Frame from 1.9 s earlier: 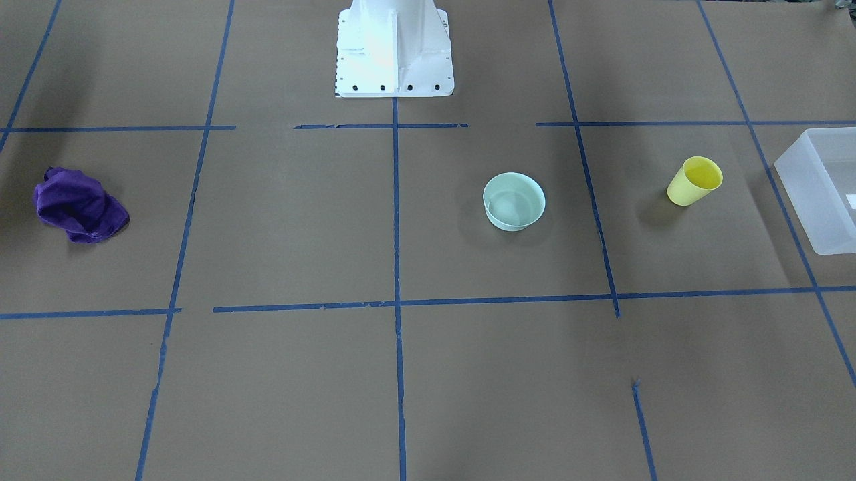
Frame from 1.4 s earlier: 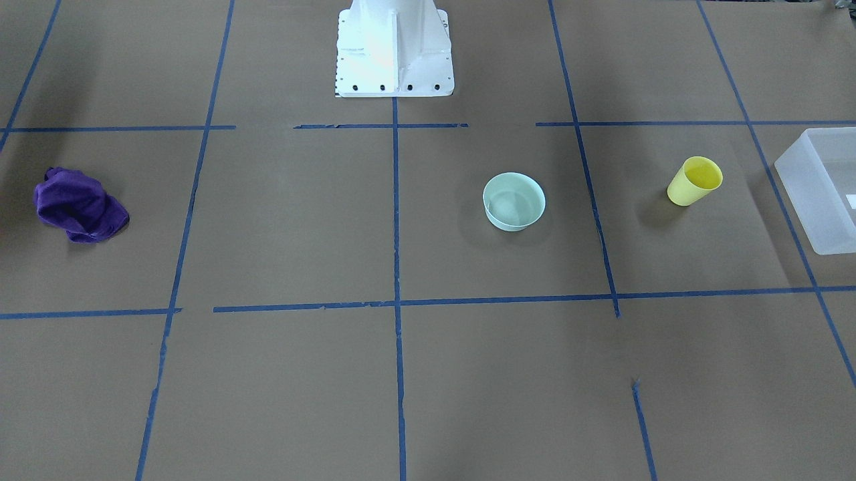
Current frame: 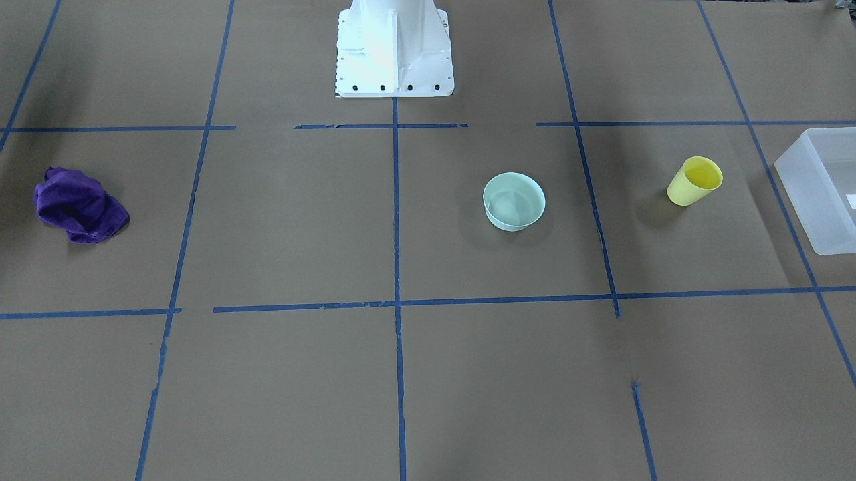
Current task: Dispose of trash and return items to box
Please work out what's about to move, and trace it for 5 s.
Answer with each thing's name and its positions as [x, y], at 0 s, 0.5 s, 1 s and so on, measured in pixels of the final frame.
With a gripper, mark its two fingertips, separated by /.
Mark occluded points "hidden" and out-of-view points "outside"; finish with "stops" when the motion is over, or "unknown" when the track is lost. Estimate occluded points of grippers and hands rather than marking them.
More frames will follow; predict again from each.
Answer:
robot's left gripper: outside [855, 197]/[800, 166] [798, 193]/[749, 180] [764, 182]/[731, 179] [742, 181]/[716, 178] [727, 180]/[711, 179] [712, 176]/[711, 176] [785, 176]/[784, 175] outside outside outside

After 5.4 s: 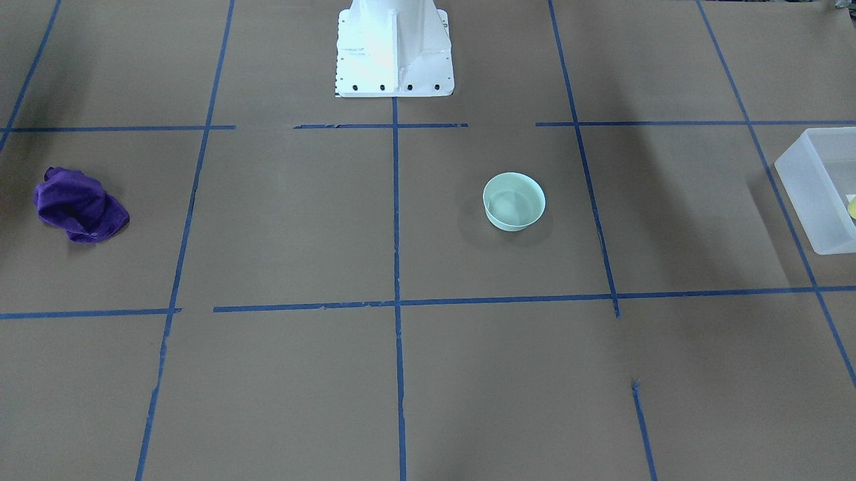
robot's left gripper: outside outside outside outside outside outside outside outside outside outside/[812, 196] [655, 218]/[611, 210]
robot's right gripper: outside outside [83, 209]/[36, 212] [61, 198]/[46, 200] [2, 174]/[2, 174] outside outside outside outside outside outside

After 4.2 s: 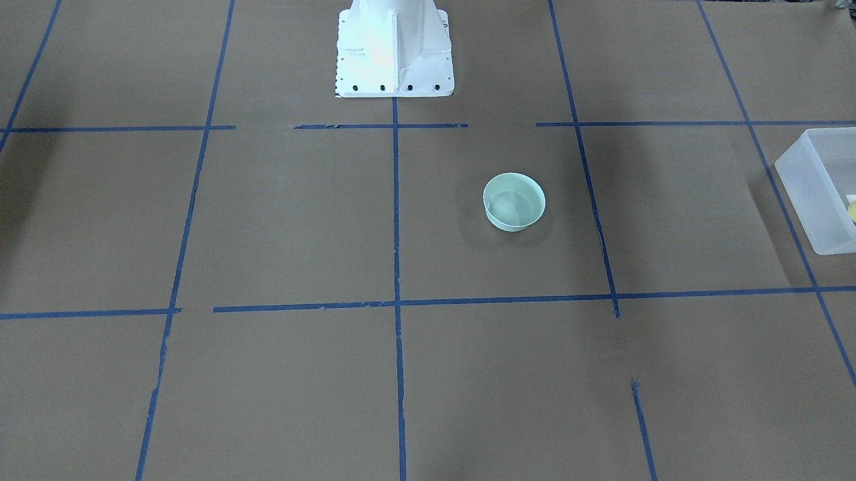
robot's left gripper: outside [798, 219]/[742, 204] [611, 213]/[573, 210] [551, 203]/[523, 204] [527, 202]/[516, 203] [535, 197]/[520, 198] [549, 200]/[533, 200] [548, 204]/[533, 205] [546, 203]/[545, 203] [661, 218]/[660, 218] outside

